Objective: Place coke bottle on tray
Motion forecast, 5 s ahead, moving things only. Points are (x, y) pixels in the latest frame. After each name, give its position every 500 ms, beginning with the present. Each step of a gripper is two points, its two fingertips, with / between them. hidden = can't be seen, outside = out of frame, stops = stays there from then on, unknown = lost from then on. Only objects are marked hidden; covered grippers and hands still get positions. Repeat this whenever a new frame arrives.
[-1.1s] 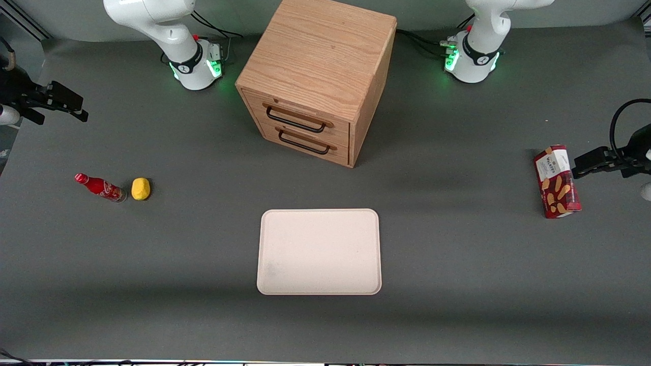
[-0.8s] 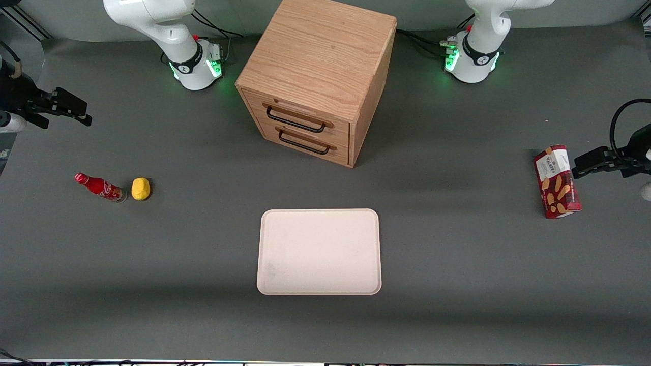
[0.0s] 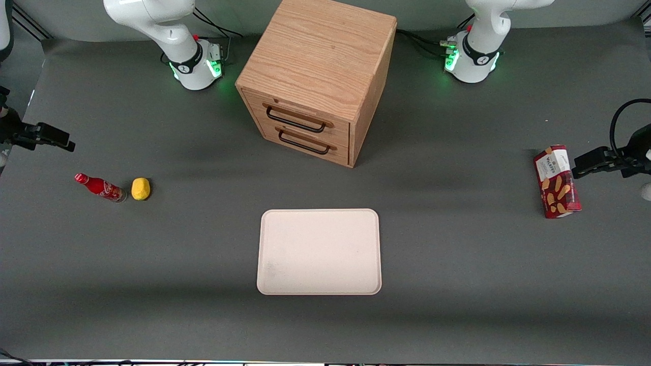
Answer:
red coke bottle: (102, 188) (102, 188) (102, 188) (102, 188) (102, 188) (102, 188) (97, 191) (91, 194) (92, 196) (125, 193) (162, 197)
gripper: (38, 147)/(74, 148) (26, 168)/(61, 168) (42, 182)/(74, 181) (60, 183)/(89, 181) (74, 182)/(101, 179) (79, 183)/(99, 181) (85, 183)/(95, 182) (80, 186)/(91, 183) (64, 190)/(76, 187) (76, 172)/(93, 169) (140, 188)/(156, 185)

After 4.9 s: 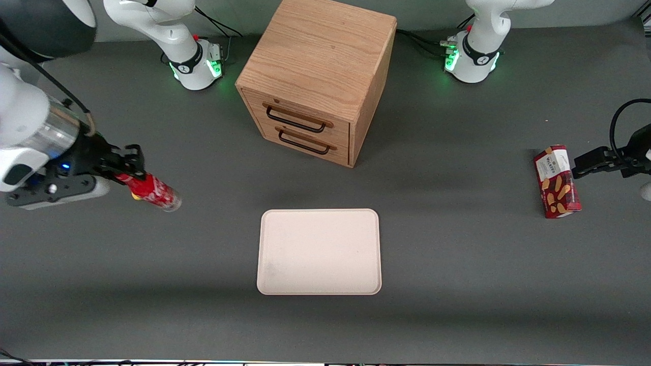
red coke bottle: (152, 190) (199, 221) (238, 242) (263, 257) (269, 264) stops
gripper: (127, 181)/(143, 177) (177, 212)/(192, 209) (222, 237)/(235, 233) (250, 253)/(262, 249) (256, 259)/(268, 256) (255, 260)/(267, 257) (252, 263)/(271, 258) (244, 268)/(275, 260) (236, 266)/(268, 259) (147, 224)/(182, 224) (69, 169)/(104, 174)

